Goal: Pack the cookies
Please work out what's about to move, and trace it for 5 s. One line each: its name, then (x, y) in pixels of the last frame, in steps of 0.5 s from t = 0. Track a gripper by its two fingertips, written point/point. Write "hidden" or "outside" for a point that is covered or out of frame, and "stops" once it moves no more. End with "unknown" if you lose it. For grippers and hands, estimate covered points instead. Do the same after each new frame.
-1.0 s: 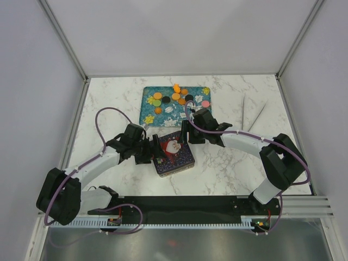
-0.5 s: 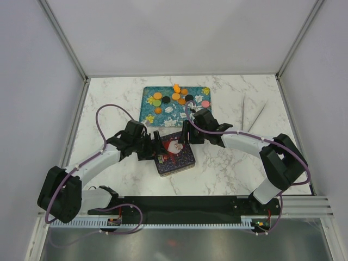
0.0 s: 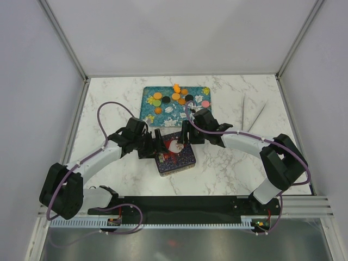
robot's left gripper: (154, 156)/(168, 152) (155, 156)/(169, 152) (155, 157)/(169, 153) (153, 158)/(168, 154) (152, 158)/(167, 153) (157, 154)/(171, 150) (157, 154)/(172, 149) (158, 153)/(172, 149) (156, 151)/(171, 148) (154, 150)/(170, 146) (154, 149)/(170, 146)
robot's right gripper: (179, 142)/(189, 141) (178, 142)/(189, 141) (178, 143)/(188, 143) (177, 142)/(185, 142) (175, 140)/(185, 141) (188, 129)/(195, 131) (184, 151)/(184, 151) (185, 152)/(185, 152) (194, 129)/(194, 129) (193, 143)/(193, 143) (193, 147)/(193, 147)

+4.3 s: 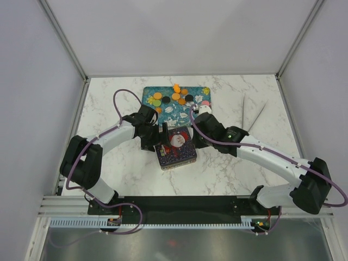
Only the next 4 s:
robot's left gripper: (155, 150)/(170, 147) (154, 149)/(170, 146) (154, 149)/(170, 146) (153, 148)/(169, 145) (153, 148)/(169, 145) (154, 147)/(170, 144) (152, 133)/(168, 130) (142, 129)/(159, 128) (139, 132)/(156, 133)
robot's right gripper: (193, 140)/(193, 140) (193, 146)/(193, 146) (195, 152)/(195, 152) (192, 144)/(192, 144) (201, 159)/(201, 159) (199, 158)/(199, 158) (197, 141)/(209, 139) (198, 126)/(217, 125) (200, 124)/(219, 124)

